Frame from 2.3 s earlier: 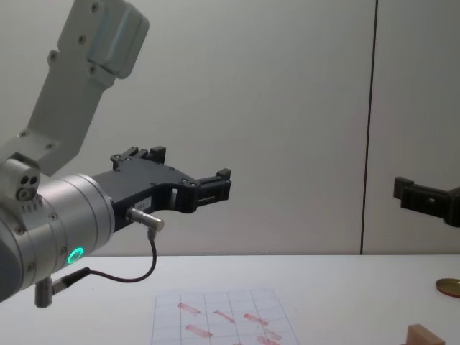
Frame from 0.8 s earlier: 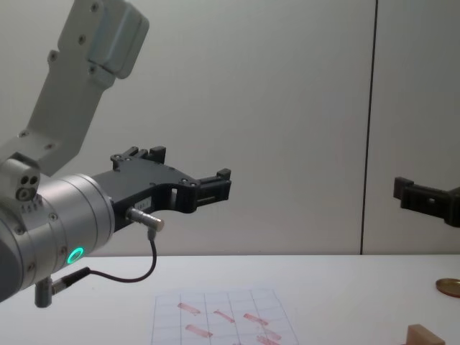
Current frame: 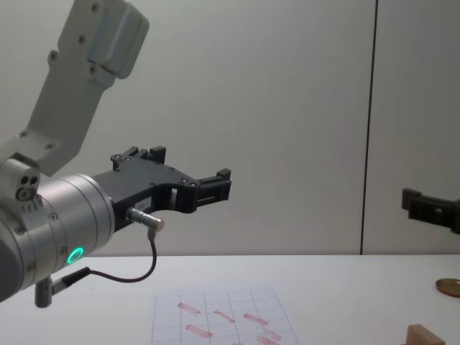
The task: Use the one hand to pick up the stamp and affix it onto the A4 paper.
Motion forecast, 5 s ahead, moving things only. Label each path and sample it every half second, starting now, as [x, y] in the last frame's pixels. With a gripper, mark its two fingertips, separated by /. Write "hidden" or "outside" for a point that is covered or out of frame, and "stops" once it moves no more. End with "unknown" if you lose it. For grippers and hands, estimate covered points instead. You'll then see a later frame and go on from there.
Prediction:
wooden stamp: [425, 343] [425, 343] [425, 343] [425, 343] [425, 343] [425, 343] [425, 343] [425, 343] [417, 307] [379, 266] [326, 300]
robot's right gripper: [403, 200]/outside [418, 244]/outside [417, 273]/outside [411, 298]/outside [407, 319]/outside [402, 332]/[447, 324] [414, 342]/[434, 337] [418, 344]/[430, 341] [410, 305]/[422, 302] [374, 264]/[386, 261] [311, 294]/[322, 289]

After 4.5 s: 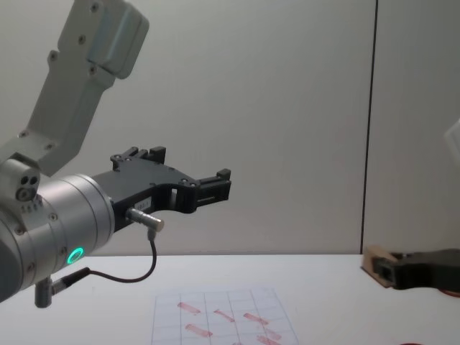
wooden stamp: [379, 266] [326, 300] [289, 328] [279, 341] [276, 343] [274, 344] [278, 344] [281, 344] [284, 344] [277, 293] [283, 239]
gridded A4 paper: [224, 323] [224, 323] [224, 323] [224, 323] [224, 323] [224, 323] [228, 323] [231, 322] stops
robot's right gripper: [374, 264]/[386, 261] [311, 294]/[322, 289] [280, 336]/[291, 329] outside/[284, 340] outside/[280, 342] outside outside outside outside [271, 299]/[282, 295] [273, 236]/[285, 232]

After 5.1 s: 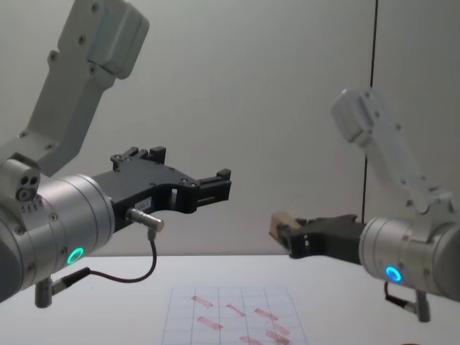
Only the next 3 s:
wooden stamp: [285, 229] [335, 248] [385, 267] [401, 294] [409, 323] [414, 339] [415, 341]
robot's right gripper: [280, 230]/[292, 227] [329, 232]/[341, 228] [380, 261]/[392, 257] [406, 303]/[418, 300] [404, 327]/[416, 324] [404, 338]/[417, 334] [392, 341]/[428, 329]

